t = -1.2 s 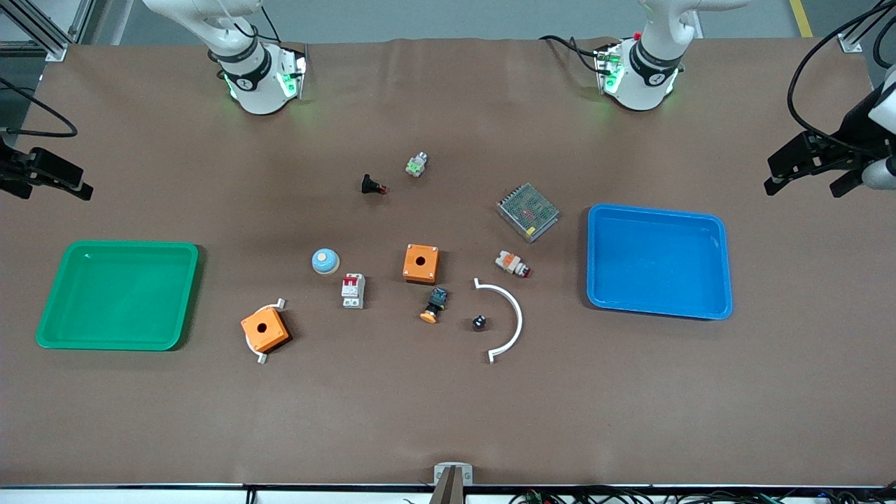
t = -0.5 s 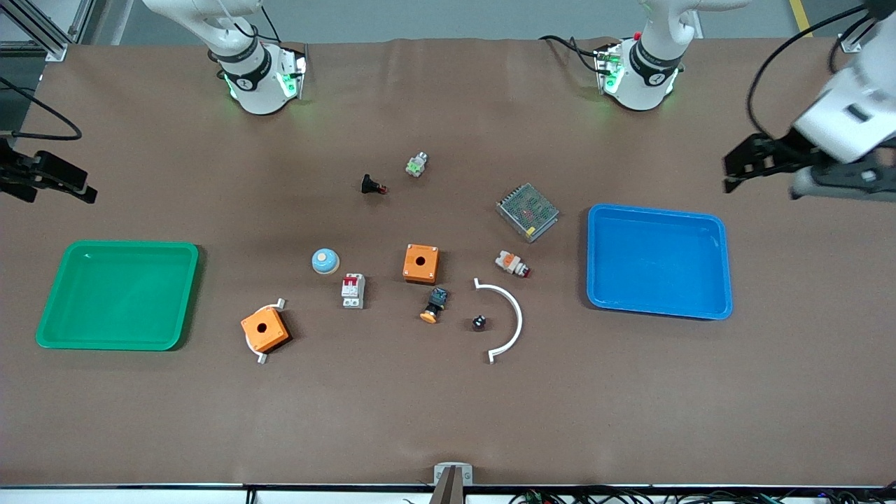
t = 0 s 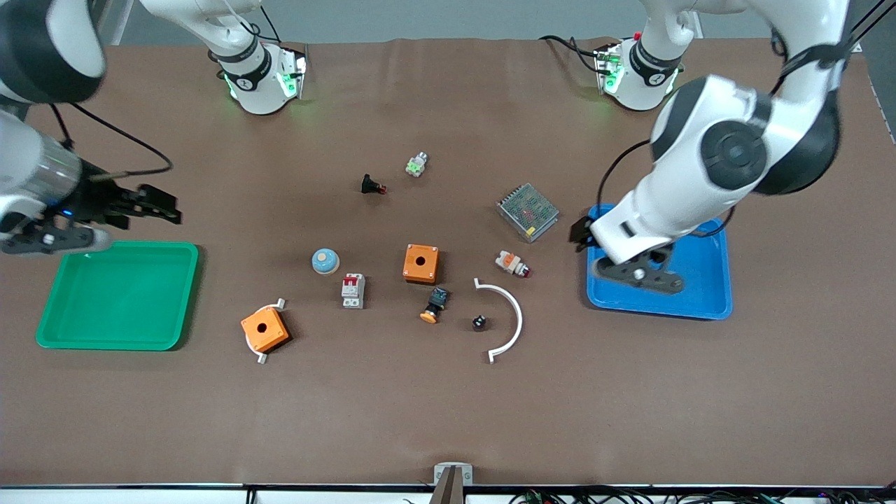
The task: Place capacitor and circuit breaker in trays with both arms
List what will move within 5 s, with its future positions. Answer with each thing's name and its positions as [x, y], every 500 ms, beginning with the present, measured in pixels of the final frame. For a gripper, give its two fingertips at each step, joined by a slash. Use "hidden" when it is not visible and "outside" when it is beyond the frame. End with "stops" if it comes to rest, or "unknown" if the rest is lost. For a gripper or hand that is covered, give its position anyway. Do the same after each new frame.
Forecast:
white and red circuit breaker: [353, 290] [353, 290] [353, 290] [353, 290] [352, 291] [350, 292] [283, 287] [179, 280] [132, 283] [136, 289] [143, 293]
small black capacitor: [479, 322] [479, 322] hidden hidden hidden hidden hidden hidden hidden [649, 270] [646, 262]
robot's left gripper: [580, 248]/[628, 260] [494, 282]/[537, 290] [466, 304]/[504, 311] [460, 315]/[496, 322] [464, 320]/[491, 324] [470, 326]/[488, 329] [471, 327]/[484, 329] [502, 325]/[517, 325] [599, 298]/[614, 298] [658, 280]/[673, 281] [646, 270]/[659, 271]
robot's right gripper: [131, 225]/[179, 219] [214, 258]/[255, 253] [317, 277]/[352, 277] [339, 290]/[371, 289] [340, 291]/[367, 290] [343, 292]/[359, 291] [284, 286]/[302, 285] [161, 281]/[181, 278] [106, 285]/[123, 280] [120, 294]/[136, 287] [129, 298]/[144, 291]

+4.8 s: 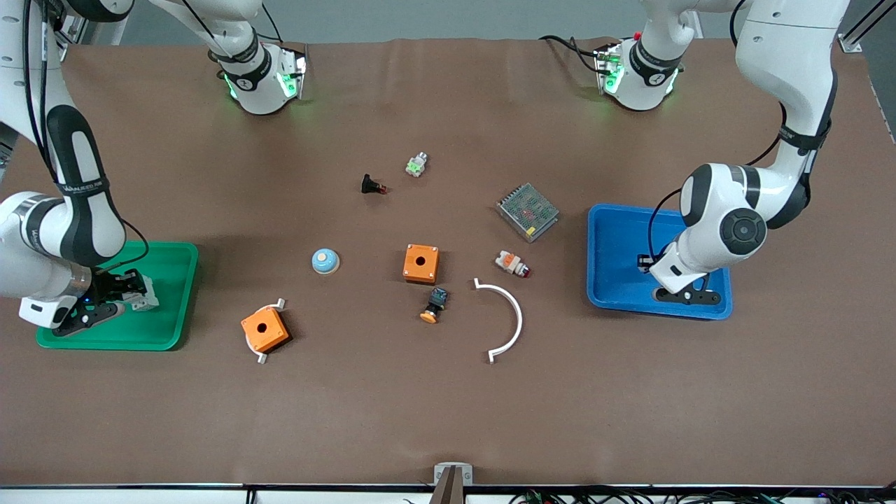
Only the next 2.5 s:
robot's left gripper: [646, 271]/[660, 272] [642, 270]/[661, 271] [638, 288]/[679, 292] [684, 301]/[734, 304] [740, 283]/[798, 284] [773, 217]/[837, 216]
robot's right gripper: [127, 297]/[142, 290] [125, 302]/[151, 290] [86, 308]/[126, 290] [79, 300]/[122, 285] [72, 267]/[121, 258] [36, 206]/[90, 199]

